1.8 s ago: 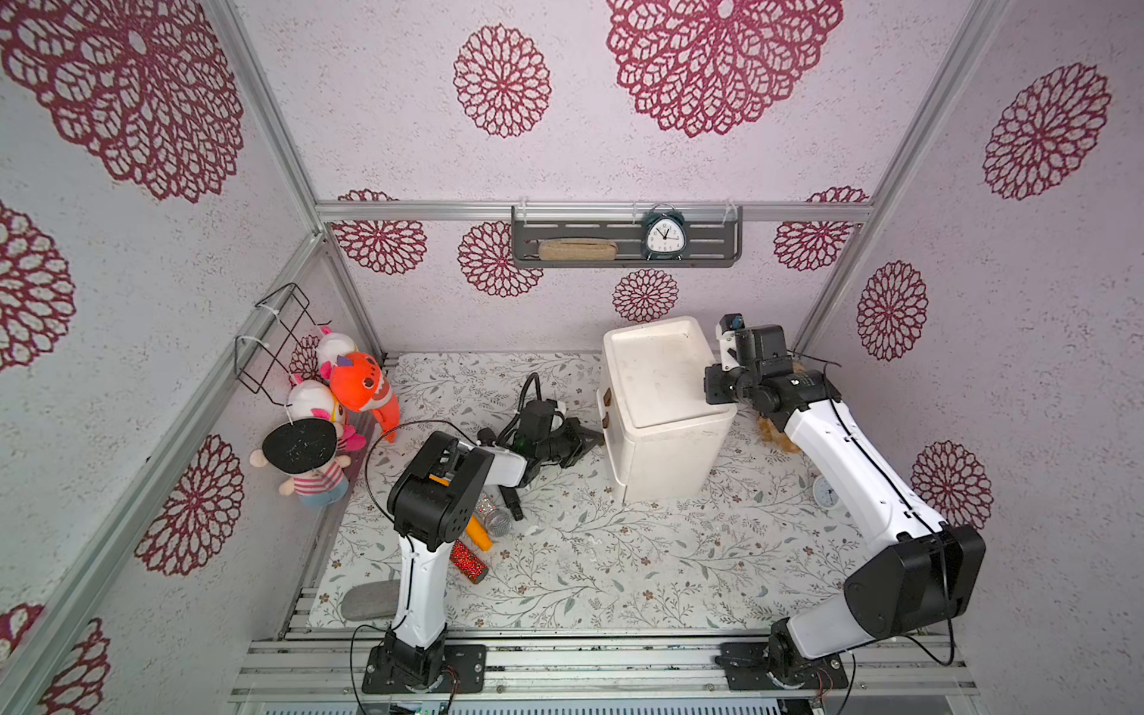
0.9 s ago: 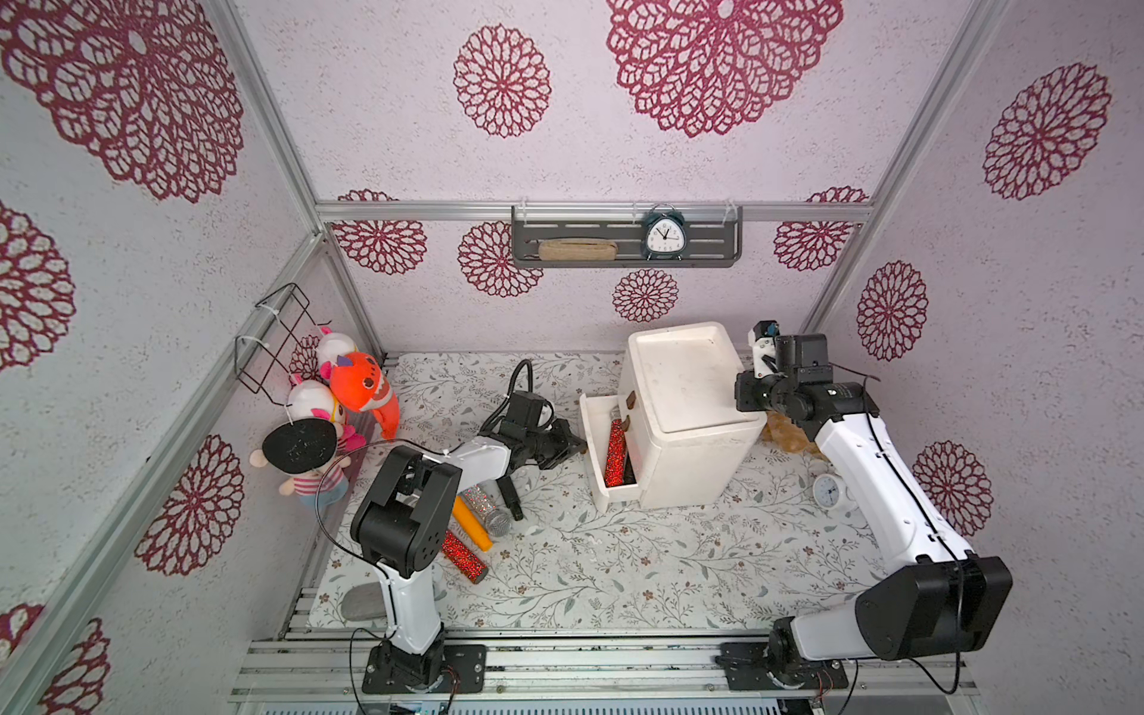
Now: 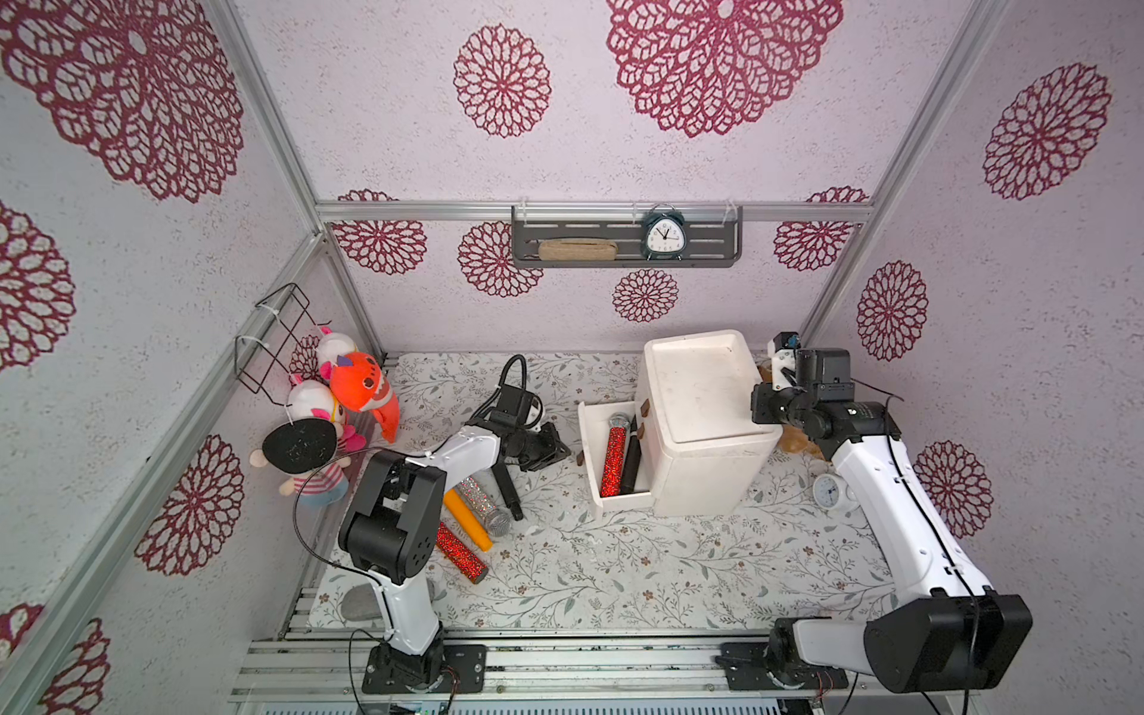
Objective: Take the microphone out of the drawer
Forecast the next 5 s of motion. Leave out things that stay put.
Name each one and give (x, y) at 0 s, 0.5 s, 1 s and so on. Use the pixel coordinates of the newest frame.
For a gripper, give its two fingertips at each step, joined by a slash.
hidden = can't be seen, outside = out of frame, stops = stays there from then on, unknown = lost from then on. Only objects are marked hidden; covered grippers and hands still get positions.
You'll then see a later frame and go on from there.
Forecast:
robot's left gripper: (565, 455)/(570, 452) (553, 439)/(584, 427) (577, 425)/(615, 422) (596, 436)/(622, 438) (606, 436)/(628, 439) (614, 441)/(634, 444) (618, 441)/(639, 445) (618, 441)/(638, 444) (619, 442)/(637, 445) (615, 447)/(631, 450) (611, 452)/(627, 454)

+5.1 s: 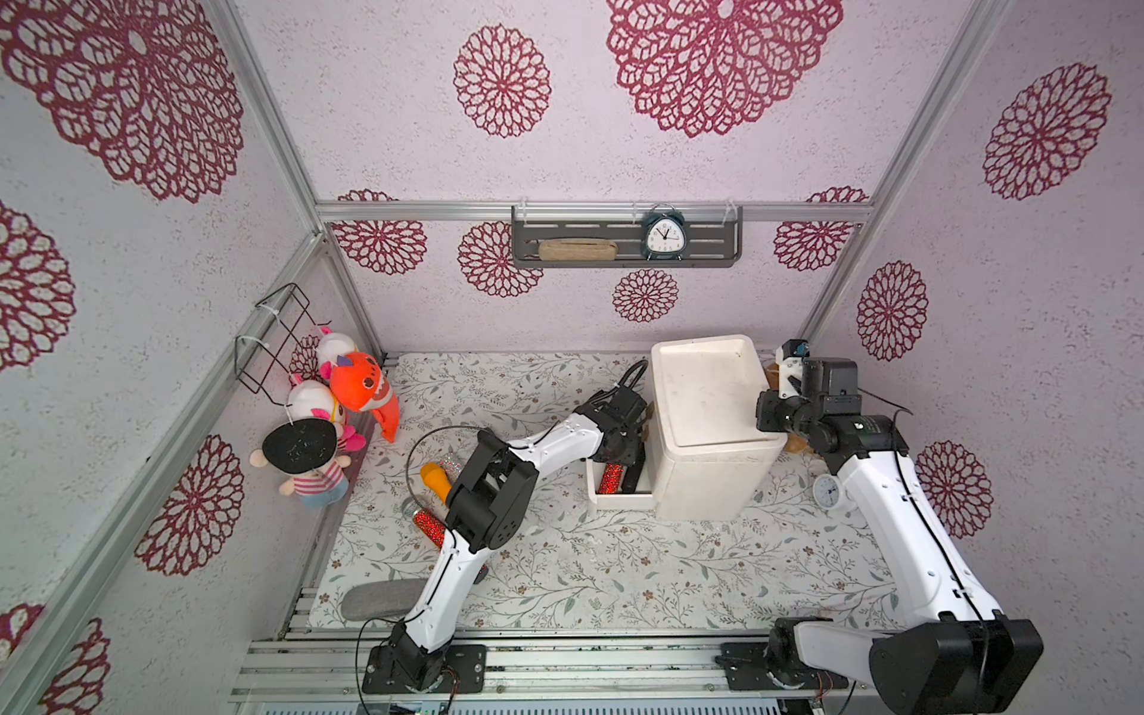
red glitter microphone: (615, 456) (594, 442) (563, 447) (538, 461) (523, 473) stops
robot's left gripper: (610, 452)/(626, 454) (592, 427)/(608, 424) (558, 429)/(574, 424) (528, 464)/(544, 460) (511, 468)/(528, 464) (506, 470)/(524, 465) (498, 448)/(540, 436) (542, 438)/(583, 434) (586, 438)/(621, 442) (609, 457)/(636, 464) (615, 457)/(640, 465)

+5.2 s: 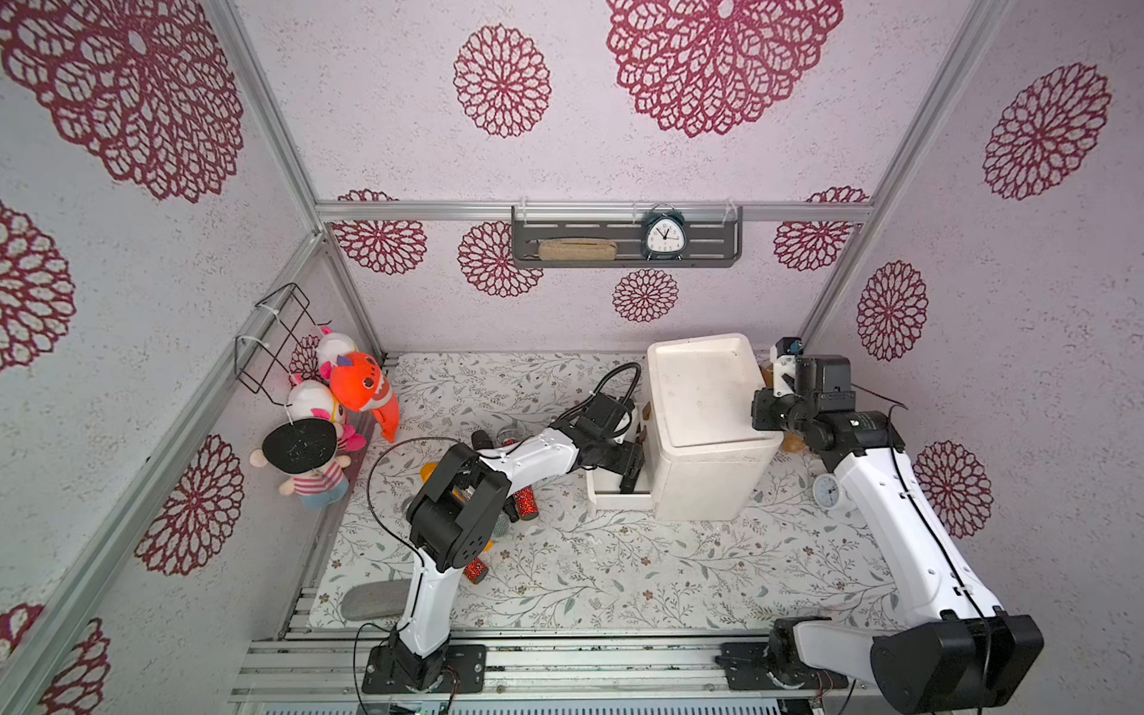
robot's right gripper: (756, 400)/(765, 401) (756, 400)/(765, 400) (759, 402)/(768, 402) (763, 401)/(773, 402) (769, 408)/(779, 409) (775, 408)/(784, 410) (775, 405)/(784, 407) stops

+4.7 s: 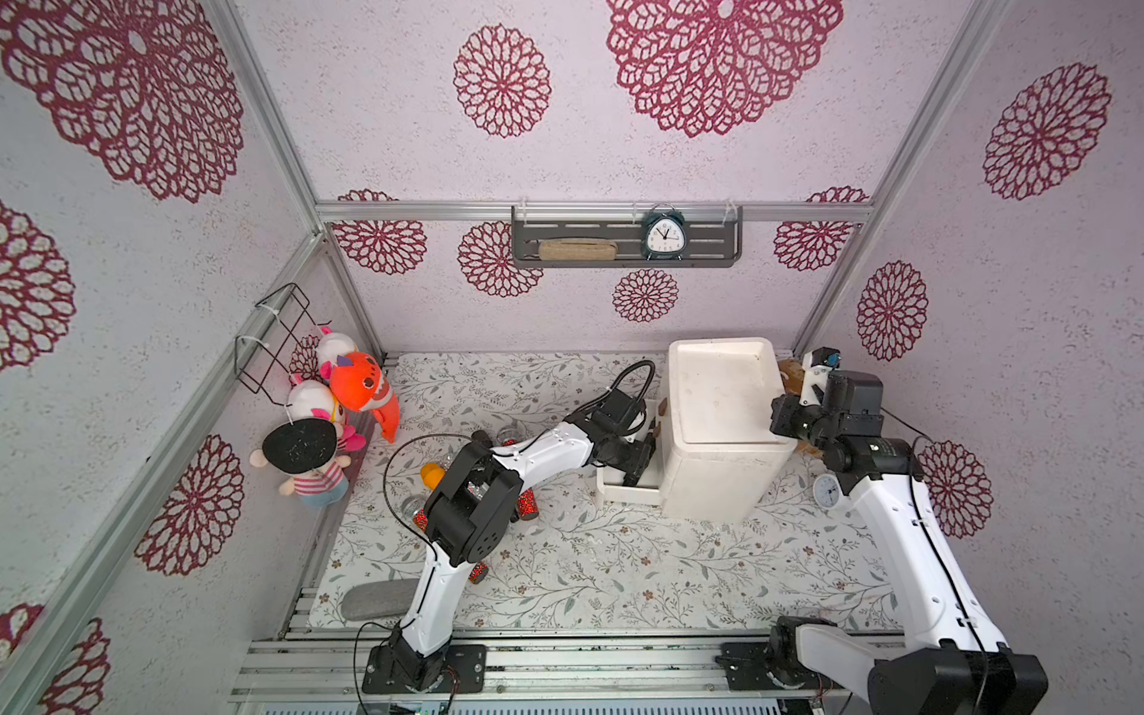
black microphone: (642, 450) (642, 449) (640, 449) (636, 448) (624, 444) (611, 434) (588, 423) (565, 411) (550, 418) (542, 442) (539, 456)
robot's left gripper: (626, 456)/(649, 464) (626, 459)/(648, 467) (634, 462)/(640, 464) (627, 457)/(639, 459) (619, 453)/(632, 453) (599, 445)/(612, 445) (562, 435)/(576, 433) (548, 424)/(561, 420) (541, 427)/(554, 422) (533, 463)/(546, 459) (530, 469)/(543, 465)
robot's right gripper: (776, 402)/(784, 404) (774, 397)/(783, 398) (774, 397)/(782, 398) (773, 396)/(782, 398) (773, 396)/(782, 398) (773, 396)/(782, 398) (773, 396)/(782, 397) (771, 393)/(779, 395) (766, 392)/(775, 393) (757, 392)/(766, 393) (754, 392)/(763, 393)

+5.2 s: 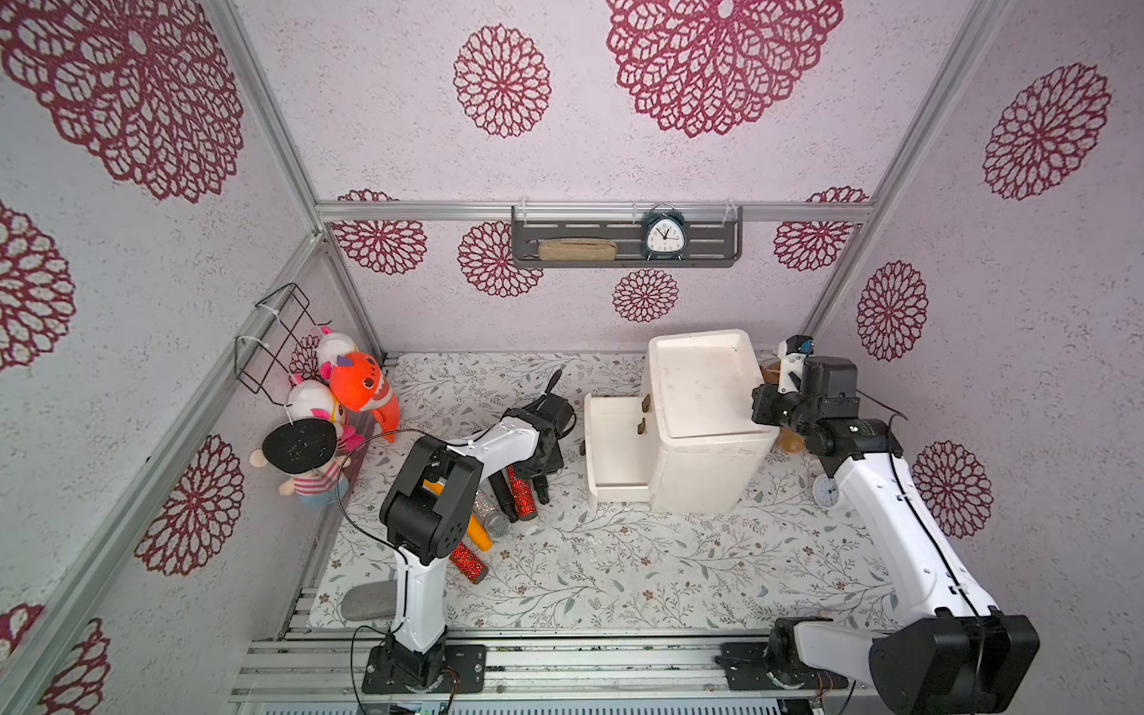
white drawer cabinet: (708, 422) (708, 422) (708, 422) (707, 421) (706, 420) (702, 420) (695, 419) (685, 419) (665, 428) (645, 437) (640, 440)
white drawer: (618, 449) (618, 449) (618, 449) (619, 449) (620, 449) (632, 446) (647, 447) (652, 451) (636, 461) (619, 473) (615, 477)
robot's left gripper: (531, 472)/(543, 469) (524, 477)/(549, 471) (530, 453)/(561, 446) (536, 459)/(577, 451) (547, 460)/(587, 453) (561, 455)/(600, 447) (578, 453)/(617, 446) (587, 455)/(625, 447) (540, 424)/(579, 412) (500, 409)/(541, 396) (467, 401)/(508, 385)
robot's right gripper: (754, 392)/(763, 393) (753, 392)/(762, 393) (753, 392)/(762, 393) (752, 391)/(761, 392) (751, 389)/(760, 390) (749, 389)/(758, 390) (740, 388)/(749, 389) (732, 389)/(741, 389) (715, 390)/(723, 390) (682, 400)/(690, 398) (699, 305)/(747, 297)

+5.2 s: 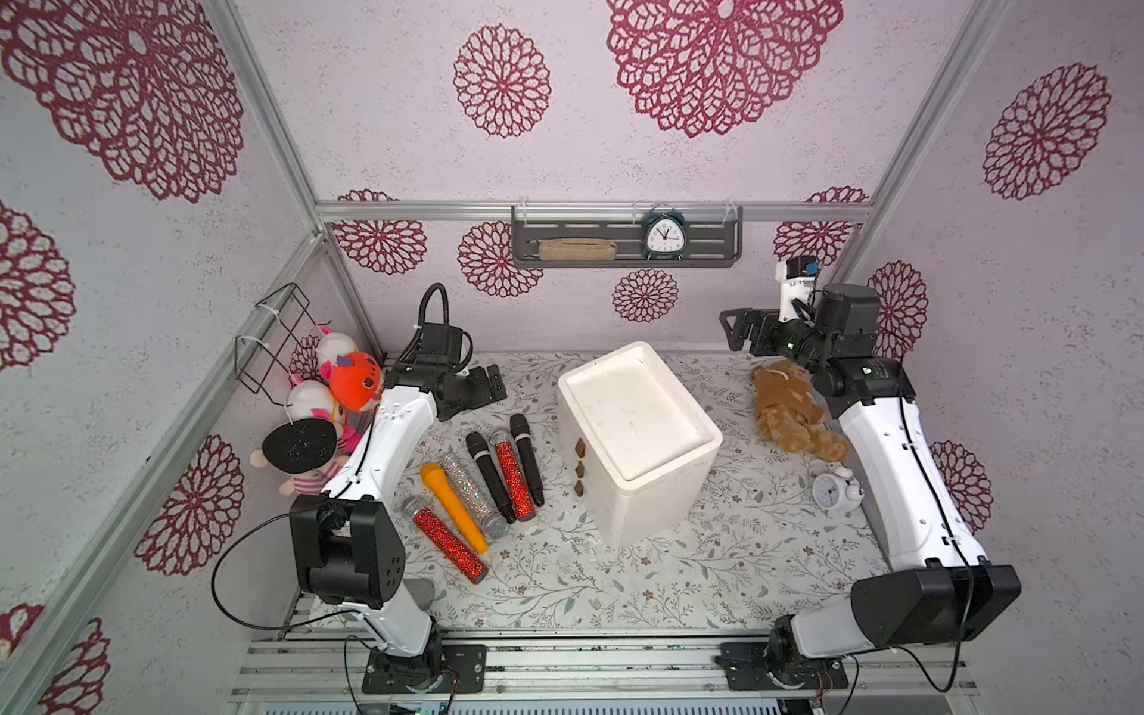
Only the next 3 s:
robot's left gripper: (464, 404)/(504, 388) (451, 417)/(493, 404) (434, 440)/(477, 429) (415, 457)/(460, 447) (402, 447)/(447, 437) (387, 445)/(431, 433) (386, 450)/(430, 436)
robot's right gripper: (721, 316)/(768, 315) (721, 409)/(766, 411) (720, 443)/(765, 443) (718, 452)/(763, 450) (718, 447)/(764, 445) (726, 446)/(772, 447) (734, 455)/(781, 459)

